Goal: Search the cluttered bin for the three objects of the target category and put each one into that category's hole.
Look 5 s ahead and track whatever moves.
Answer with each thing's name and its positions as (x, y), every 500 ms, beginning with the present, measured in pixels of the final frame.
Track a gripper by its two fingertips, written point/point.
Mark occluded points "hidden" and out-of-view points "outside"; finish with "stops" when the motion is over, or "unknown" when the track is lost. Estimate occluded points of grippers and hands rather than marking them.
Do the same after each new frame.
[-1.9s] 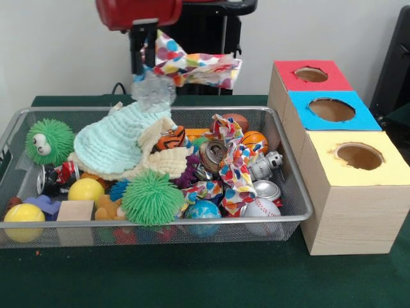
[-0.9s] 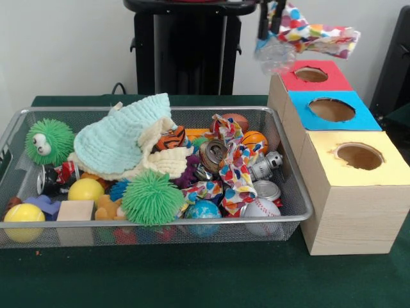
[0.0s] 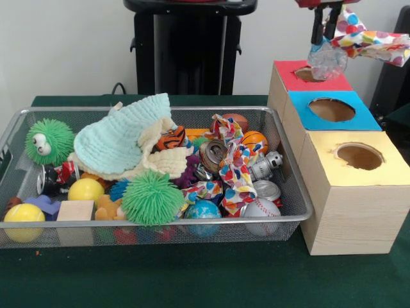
clear plastic bottle with blue label: (327, 60) (287, 63) (279, 72) (290, 76) (294, 74) (283, 71) (288, 74) (307, 79) (326, 78) (338, 79) (341, 84)
polka-dot wrapping paper: (365, 41) (331, 45) (319, 53) (326, 52) (324, 46) (307, 41) (299, 42) (309, 45) (321, 48) (328, 49) (327, 55)
gripper: (321, 45)/(321, 45) (275, 50)/(275, 50) (267, 60)/(267, 60) (282, 64)/(282, 64) (285, 62)/(285, 62) (273, 60)/(273, 60) (283, 65)/(283, 65) (309, 73)/(309, 73) (328, 71)/(328, 71) (341, 72)/(341, 72) (344, 78)/(344, 78)

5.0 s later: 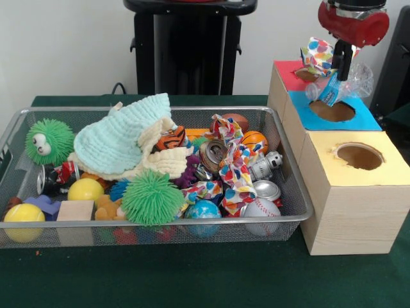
clear plastic bottle with blue label: (341, 84) (344, 82) (345, 81) (342, 81) (358, 102) hidden hidden hidden hidden hidden hidden
polka-dot wrapping paper: (327, 55) (324, 53) (324, 52) (320, 52) (317, 80) (314, 83) (314, 83) (314, 82) (314, 83) (314, 83) (317, 87)
gripper: (344, 78)/(344, 78) (348, 76)/(348, 76) (351, 74)/(351, 74) (347, 75)/(347, 75) (334, 73)/(356, 80) (334, 73)/(356, 81) (334, 73)/(356, 81) (323, 72)/(344, 80) (304, 69)/(324, 78) (305, 75)/(324, 84) (304, 84)/(321, 93)

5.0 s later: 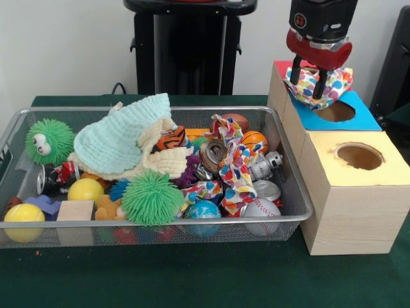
polka-dot wrapping paper: (318, 88) (315, 86) (309, 83) (308, 66) (286, 51) (222, 62) (145, 85) (107, 130) (76, 206) stops
gripper: (302, 86)/(319, 96) (307, 91)/(315, 96) (311, 93)/(311, 93) (306, 76)/(306, 76) (277, 60)/(277, 60) (219, 66)/(219, 66) (151, 85)/(151, 85) (96, 105)/(64, 108) (72, 107)/(41, 109) (83, 97)/(50, 98) (141, 71)/(109, 71)

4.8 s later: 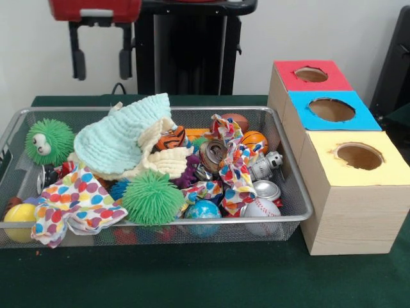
polka-dot wrapping paper: (236, 163) (236, 163) (236, 163) (236, 163) (236, 163) (236, 163) (241, 162) (245, 163) (244, 165) (240, 167) (238, 167)
gripper: (116, 79)/(83, 79) (170, 61)/(138, 62) (195, 63)/(166, 64) (191, 82)/(165, 83) (189, 107)/(164, 108) (198, 119)/(175, 121) (233, 118)/(211, 120) (258, 117)/(236, 119) (235, 141)/(212, 143) (205, 160)/(181, 160) (216, 168)/(190, 168)

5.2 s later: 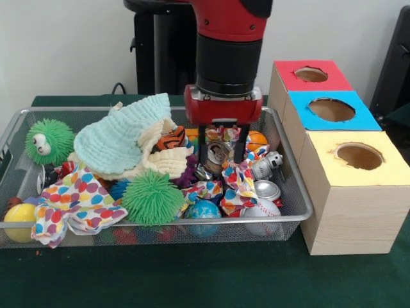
polka-dot wrapping paper: (237, 167) (237, 166) (240, 167) (240, 167) (247, 162) (249, 161) (247, 156) (224, 135) (165, 100) (122, 119) (108, 161)
gripper: (232, 163)/(206, 165) (252, 158)/(226, 160) (237, 167)/(211, 168) (235, 168)/(211, 170) (242, 161)/(218, 162) (232, 167)/(227, 168) (231, 167)/(231, 167) (208, 115)/(208, 115) (145, 83)/(145, 83) (94, 88)/(92, 88) (113, 99)/(84, 96)

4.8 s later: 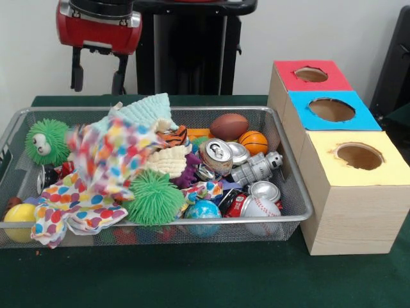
polka-dot wrapping paper: (112, 157) (101, 167) (101, 167) (101, 167) (101, 167) (101, 167) (101, 167) (101, 167) (100, 168) (103, 164) (105, 158)
gripper: (104, 94)/(80, 91) (126, 102)/(97, 100) (173, 102)/(143, 102) (220, 120)/(192, 123) (235, 160)/(209, 164) (234, 175)/(210, 180) (212, 194)/(186, 199) (163, 218)/(134, 221) (119, 220)/(89, 222) (129, 192)/(101, 194) (159, 174)/(132, 177)

